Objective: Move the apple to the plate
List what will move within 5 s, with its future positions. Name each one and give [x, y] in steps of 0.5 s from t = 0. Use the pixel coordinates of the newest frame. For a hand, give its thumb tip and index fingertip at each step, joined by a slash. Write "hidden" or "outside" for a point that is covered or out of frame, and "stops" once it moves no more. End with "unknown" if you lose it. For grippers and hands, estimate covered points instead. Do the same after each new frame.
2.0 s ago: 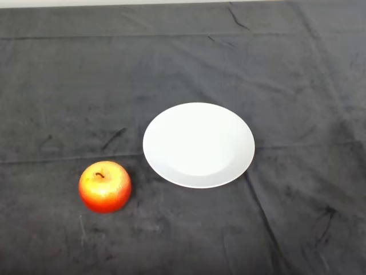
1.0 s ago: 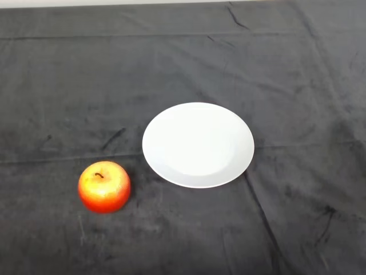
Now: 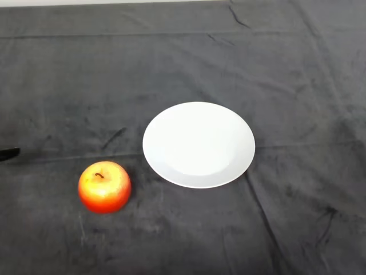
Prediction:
red and yellow apple: [105, 187] [105, 187] [105, 187] [105, 187] [105, 187] [113, 183] [139, 162] [172, 145] [194, 149] [220, 141] [208, 125]
black robot hand: [19, 150]/[0, 66] [51, 175]/[0, 77] [75, 202]/[54, 91] [90, 226]/[103, 113] [95, 233]/[118, 120] [111, 217]/[141, 160] [137, 197]/[168, 137] [174, 178]/[195, 116] [197, 180]/[216, 123] [201, 176]/[213, 96] [194, 179]/[204, 75]

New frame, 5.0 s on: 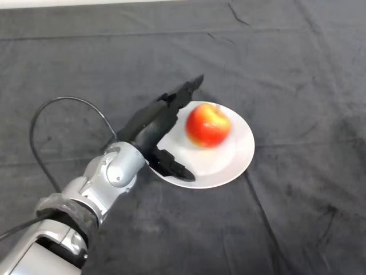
red and yellow apple: [208, 125] [168, 139] [200, 123] [185, 150] [184, 137] [180, 127] [203, 137] [206, 135] [201, 140] [205, 137] [211, 138]
black robot hand: [194, 179]/[204, 75] [178, 170]/[176, 58] [134, 136]/[100, 19] [76, 100]/[9, 0] [14, 91]/[0, 0] outside outside outside outside outside outside

